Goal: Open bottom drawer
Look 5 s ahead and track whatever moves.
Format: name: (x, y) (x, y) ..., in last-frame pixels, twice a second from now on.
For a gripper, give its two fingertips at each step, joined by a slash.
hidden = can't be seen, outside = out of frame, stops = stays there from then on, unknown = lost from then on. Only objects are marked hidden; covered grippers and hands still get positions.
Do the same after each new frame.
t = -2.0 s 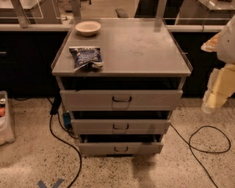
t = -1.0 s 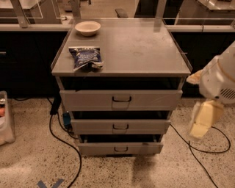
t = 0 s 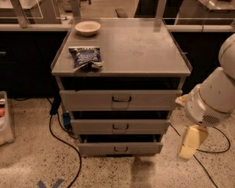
robot gripper with yellow fingers: (176, 101)/(182, 160) (173, 107)/(178, 167) (163, 127)/(166, 185) (157, 135)/(159, 187) (155, 136)/(155, 187) (152, 136)/(153, 186) (146, 134)/(147, 181) (146, 138)/(146, 183) (146, 141)/(145, 185) (146, 143)/(145, 186) (144, 148)/(144, 187)

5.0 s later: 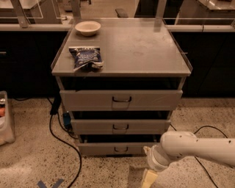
robot gripper with yellow fingers: (144, 148)/(144, 187) (141, 154)/(141, 187) (139, 159)/(140, 187) (136, 168)/(137, 187) (129, 178)/(130, 187) (123, 182)/(126, 187) (123, 180)/(126, 187) (127, 170)/(129, 187) (128, 166)/(130, 187) (129, 164)/(130, 187) (131, 160)/(131, 187)

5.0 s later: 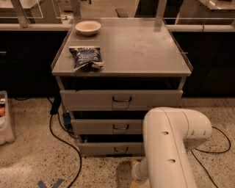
robot gripper with yellow fingers: (131, 160)/(131, 187) (131, 154)/(131, 186) (128, 148)/(129, 180) (130, 147)/(132, 179) (133, 144)/(135, 176) (130, 143)/(132, 174) (129, 143)/(131, 174) (128, 140)/(129, 170) (127, 139)/(128, 169) (127, 139)/(128, 168) (127, 139)/(127, 167)

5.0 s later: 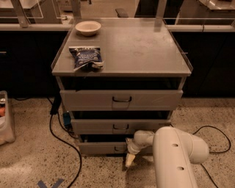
gray drawer with black handle: (120, 145) (120, 146) (120, 146) (121, 148) (121, 149) (121, 150) (121, 151) (121, 153) (121, 154) (121, 155) (121, 158)
robot gripper with yellow fingers: (127, 139)/(127, 167) (129, 140)/(129, 169) (129, 141)/(130, 170) (129, 144)/(129, 172) (129, 146)/(129, 174) (129, 148)/(129, 176) (129, 149)/(129, 179) (129, 151)/(129, 181) (128, 153)/(128, 183) (128, 154)/(128, 185) (128, 158)/(129, 187)

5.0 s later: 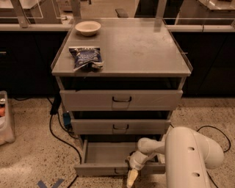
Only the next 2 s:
gray drawer with black handle: (121, 158) (121, 158) (121, 160) (121, 163) (122, 166)
robot gripper with yellow fingers: (128, 158)/(129, 187) (128, 159)/(129, 187) (130, 163)/(131, 187) (131, 167)/(133, 187) (133, 171)/(135, 187)

